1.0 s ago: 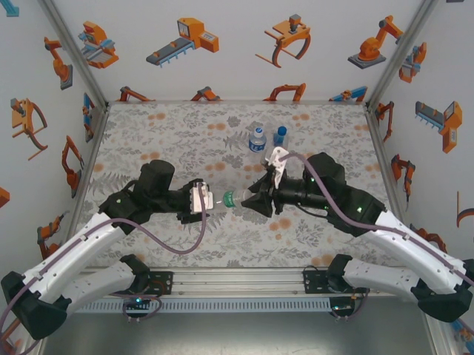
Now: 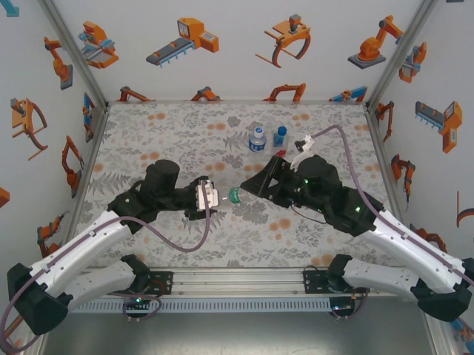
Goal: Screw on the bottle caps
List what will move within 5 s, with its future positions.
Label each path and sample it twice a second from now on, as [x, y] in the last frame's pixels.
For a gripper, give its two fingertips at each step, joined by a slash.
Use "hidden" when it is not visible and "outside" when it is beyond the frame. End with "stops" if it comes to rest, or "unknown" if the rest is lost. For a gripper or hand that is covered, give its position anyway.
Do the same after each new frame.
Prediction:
white bottle cap: [251, 192] [253, 195] [254, 200] [253, 199] [251, 194] [252, 191] [253, 199] [253, 201] [253, 201] [253, 198] [253, 192]
robot's left gripper: [223, 191]/[223, 208] [224, 193]/[224, 210] [224, 197]/[224, 214] [223, 198]/[223, 216] [223, 193]/[224, 210] [224, 192]/[225, 210] [227, 198]/[226, 215] [227, 200]/[225, 218] [227, 201]/[225, 219] [226, 197]/[225, 214] [224, 191]/[225, 208]
robot's right gripper: [252, 171]/[266, 179] [255, 184]/[267, 165] [247, 208]/[247, 187] [244, 205]/[244, 190] [247, 181]/[255, 178] [253, 171]/[265, 176] [252, 193]/[259, 172] [245, 203]/[246, 184] [244, 206]/[245, 189] [246, 188]/[252, 179] [256, 174]/[263, 179]

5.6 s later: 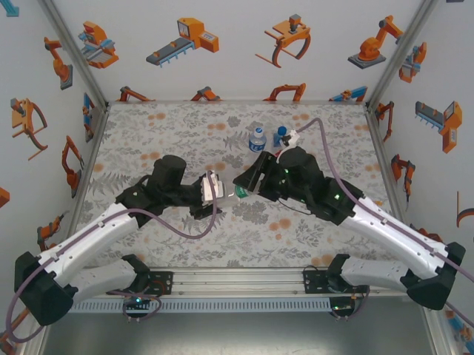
clear bottle with green label: [230, 195] [226, 190] [222, 186] [223, 156] [232, 147] stops
white bottle cap: [253, 186] [247, 179] [241, 172] [229, 135] [232, 126] stops
robot's left gripper: [227, 190]/[228, 207] [226, 188]/[228, 205] [209, 176]/[219, 206] [184, 175]/[203, 200] [181, 182]/[201, 203] [181, 182]/[200, 203] [184, 174]/[205, 193] [174, 163]/[199, 173] [150, 169]/[175, 173] [137, 168]/[162, 168] [140, 166]/[164, 167]
robot's right gripper: [244, 168]/[255, 174] [239, 166]/[248, 171] [232, 156]/[242, 159] [221, 126]/[231, 125] [224, 120]/[234, 117] [223, 119]/[236, 115] [234, 107]/[252, 102] [286, 129]/[315, 125] [318, 172]/[344, 174] [322, 164]/[347, 168] [322, 166]/[347, 170]

